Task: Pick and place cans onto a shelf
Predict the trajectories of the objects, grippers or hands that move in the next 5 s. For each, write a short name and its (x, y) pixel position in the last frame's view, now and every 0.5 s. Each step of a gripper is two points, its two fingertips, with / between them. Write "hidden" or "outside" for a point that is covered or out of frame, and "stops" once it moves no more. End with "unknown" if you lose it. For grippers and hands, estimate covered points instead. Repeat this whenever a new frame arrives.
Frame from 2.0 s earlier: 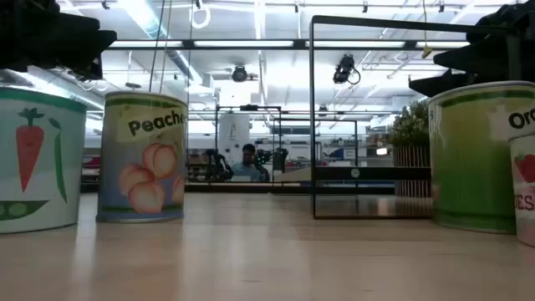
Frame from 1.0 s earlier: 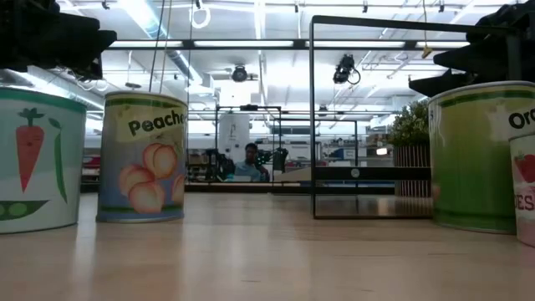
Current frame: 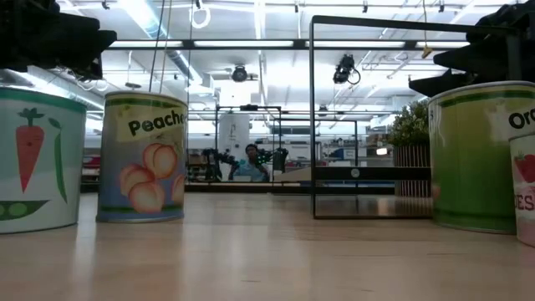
robot's left gripper: (114, 37)/(97, 26) (110, 8)/outside outside outside outside outside outside stops
robot's right gripper: (430, 64)/(408, 86) outside/(420, 15) outside/(417, 24) (410, 10)/(399, 45) (403, 44)/(406, 69) (506, 86)/(506, 95) outside outside outside outside outside

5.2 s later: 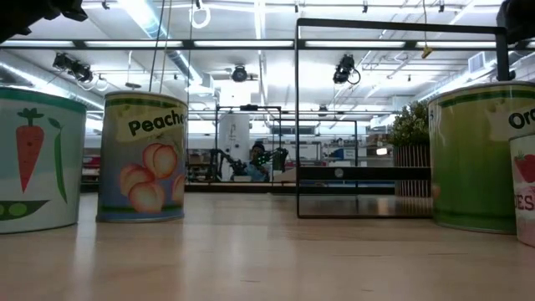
blue and yellow can: hidden hidden hidden hidden (454, 99) (367, 126) (347, 146) (344, 150) stops
robot's right gripper: outside outside outside outside (458, 80)/(439, 86) (371, 120)/(360, 122) (343, 130)/(337, 135) (352, 138)/(344, 139) (353, 123)/(347, 119) (340, 137)/(336, 121) (332, 133)/(333, 115)

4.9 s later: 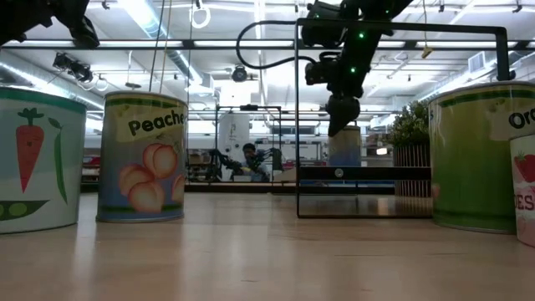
robot's right gripper: (331, 135)/(332, 117) (342, 129)/(340, 110) (338, 138)/(340, 118) (338, 71)/(340, 73) outside outside outside outside outside outside outside

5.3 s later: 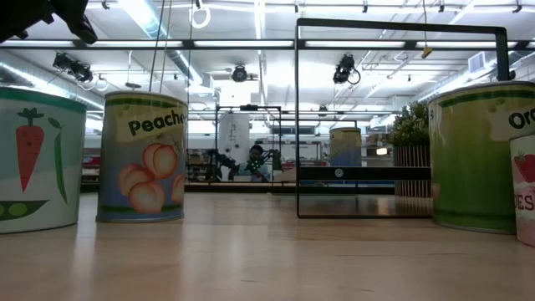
yellow carrots can: hidden hidden hidden (467, 79) (376, 97) (323, 120) (296, 145) (298, 146) (291, 147) stops
robot's right gripper: outside outside outside (492, 81)/(467, 87) (392, 104)/(375, 105) (311, 122)/(303, 123) (304, 149)/(299, 150) (305, 142)/(301, 142) (297, 124)/(294, 123) (284, 117)/(281, 116) (274, 129)/(271, 127)

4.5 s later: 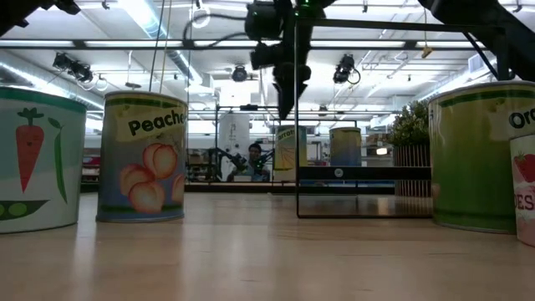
robot's right gripper: (284, 117)/(281, 116) (274, 129)/(271, 127) (281, 138)/(289, 135) (287, 139)/(301, 136) (279, 123)/(290, 121) (294, 121)/(285, 117) (307, 117)/(286, 112) (305, 127)/(271, 121) (308, 133)/(277, 128) (312, 146)/(281, 141) (309, 147)/(280, 142)

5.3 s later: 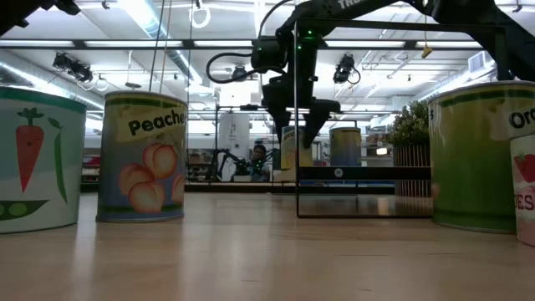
robot's right gripper: (306, 147)/(281, 142) (299, 146)/(285, 140) (300, 146)/(287, 140) (299, 146)/(287, 140) (299, 146)/(287, 140) (299, 146)/(287, 140) (299, 146)/(287, 140) (299, 146)/(287, 140) (298, 146)/(287, 140) (293, 146)/(285, 139) (289, 142)/(292, 137)

